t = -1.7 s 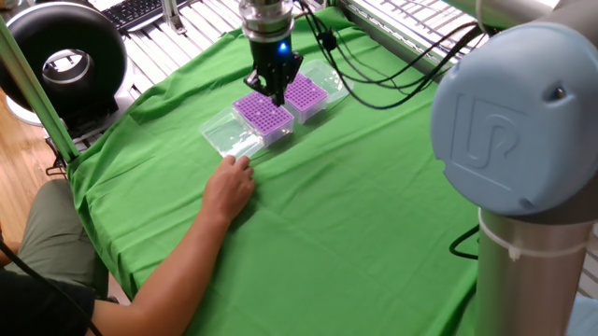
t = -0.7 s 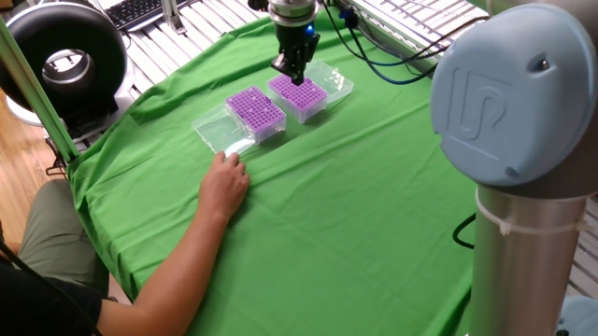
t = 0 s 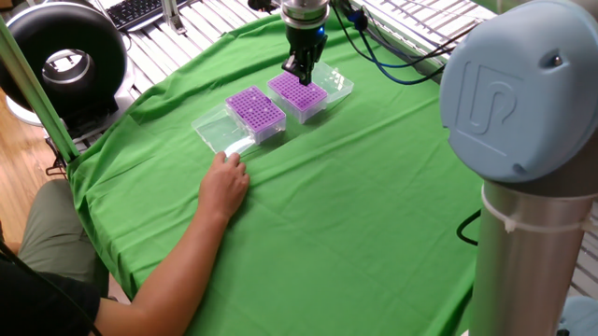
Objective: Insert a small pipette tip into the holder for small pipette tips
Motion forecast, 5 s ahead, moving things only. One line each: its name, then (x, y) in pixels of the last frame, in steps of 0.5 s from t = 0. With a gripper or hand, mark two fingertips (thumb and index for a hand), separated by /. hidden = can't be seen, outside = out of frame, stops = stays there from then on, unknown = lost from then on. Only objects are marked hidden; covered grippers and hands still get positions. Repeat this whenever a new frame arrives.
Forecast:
gripper: (305, 84)/(305, 84) (306, 85)/(306, 84) (307, 85)/(307, 85) (309, 86)/(309, 86) (310, 87)/(311, 86) (310, 88)/(311, 88) (308, 90)/(311, 88) (306, 93)/(311, 89) (303, 95)/(308, 90) (288, 98)/(294, 94) (271, 103)/(278, 99)

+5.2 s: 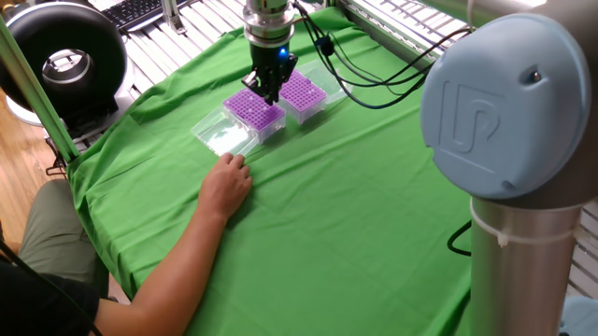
gripper: (268, 105)/(275, 100) (263, 106)/(271, 102) (262, 107)/(269, 102) (261, 107)/(269, 103) (261, 108)/(268, 104) (261, 108)/(268, 104) (260, 109)/(267, 105) (260, 109)/(266, 106) (262, 108)/(264, 107) (266, 107)/(266, 107) (268, 105)/(269, 105)

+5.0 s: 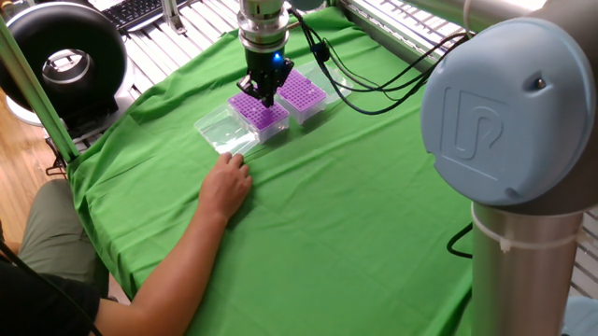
small clear pipette tip: (268, 110) (271, 105) (278, 99) (293, 93) (301, 91) stops
gripper: (268, 105)/(269, 105) (271, 99)/(271, 98) (278, 91)/(279, 90) (294, 83)/(295, 83) (301, 84)/(302, 84) stops

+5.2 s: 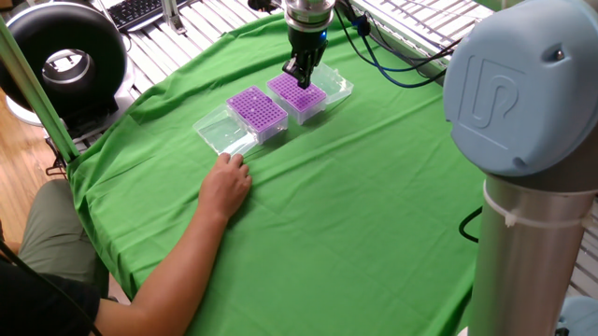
gripper: (303, 87)/(303, 87) (302, 88)/(303, 88) (303, 89)/(303, 89) (302, 92)/(305, 89) (303, 97)/(309, 92) (304, 98)/(310, 93) (293, 100)/(301, 95) (270, 104)/(279, 98) (254, 105)/(264, 100) (247, 107)/(257, 103) (246, 109)/(256, 104)

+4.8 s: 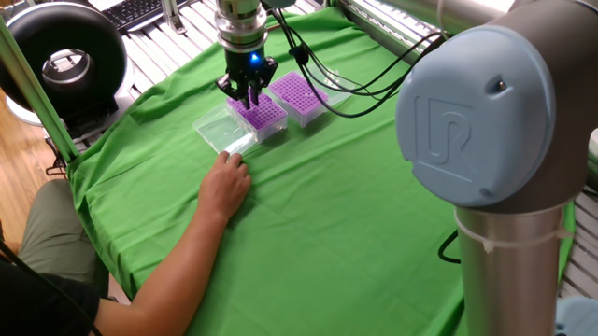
purple tip holder with clear lid: (242, 120) (242, 120) (242, 120) (242, 120) (241, 120) (243, 120) (248, 122) (246, 122) (242, 119) (238, 114) (234, 109)
small clear pipette tip: (252, 115) (252, 115) (252, 115) (252, 115) (252, 115) (254, 116) (258, 114) (265, 105) (276, 102) (288, 99) (299, 97)
human hand: (215, 162)/(224, 150) (215, 162)/(224, 151) (215, 162)/(224, 151) (215, 162)/(223, 151) (214, 162)/(223, 151) (214, 162)/(223, 151) (214, 162)/(223, 151) (210, 162)/(219, 150) (215, 149)/(226, 136) (223, 134)/(236, 120) (230, 119)/(246, 103)
gripper: (247, 108)/(256, 104) (246, 110)/(255, 106) (246, 111)/(255, 107) (247, 112)/(254, 109) (249, 113)/(253, 110) (254, 111)/(254, 111) (258, 108)/(259, 108) (265, 98)/(266, 98) (282, 89)/(283, 89) (297, 88)/(298, 88) (302, 90)/(302, 90)

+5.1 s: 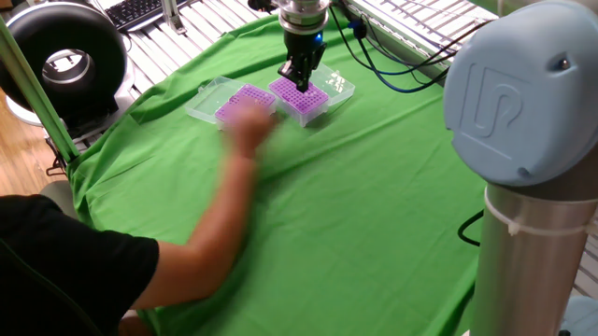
purple tip holder with clear lid: (310, 94) (310, 94) (310, 94) (310, 94) (310, 94) (310, 94) (300, 88) (284, 78) stops
small clear pipette tip: (313, 99) (313, 99) (313, 99) (313, 99) (313, 99) (313, 99) (303, 92) (286, 82) stops
small clear pipette tip: (306, 96) (306, 96) (306, 96) (306, 96) (306, 96) (306, 96) (296, 91) (278, 81) stops
small clear pipette tip: (302, 96) (303, 97) (303, 97) (303, 98) (303, 99) (303, 100) (296, 96) hidden hidden (276, 85) (276, 85)
human hand: (232, 116)/(248, 100) (284, 125)/(305, 109) (283, 126)/(302, 109) (283, 126)/(301, 110) (286, 126)/(304, 110) (301, 125)/(321, 111) (296, 116)/(315, 99) (283, 129)/(298, 116) (258, 145)/(272, 133) (227, 164)/(239, 154) (227, 164)/(239, 154)
gripper: (302, 90)/(303, 90) (303, 91)/(304, 91) (303, 92)/(303, 91) (302, 93)/(303, 92) (300, 97)/(305, 92) (299, 99)/(305, 93) (285, 103)/(292, 98) (268, 105)/(276, 101) (257, 103)/(265, 99) (253, 102)/(261, 97) (252, 103)/(260, 98)

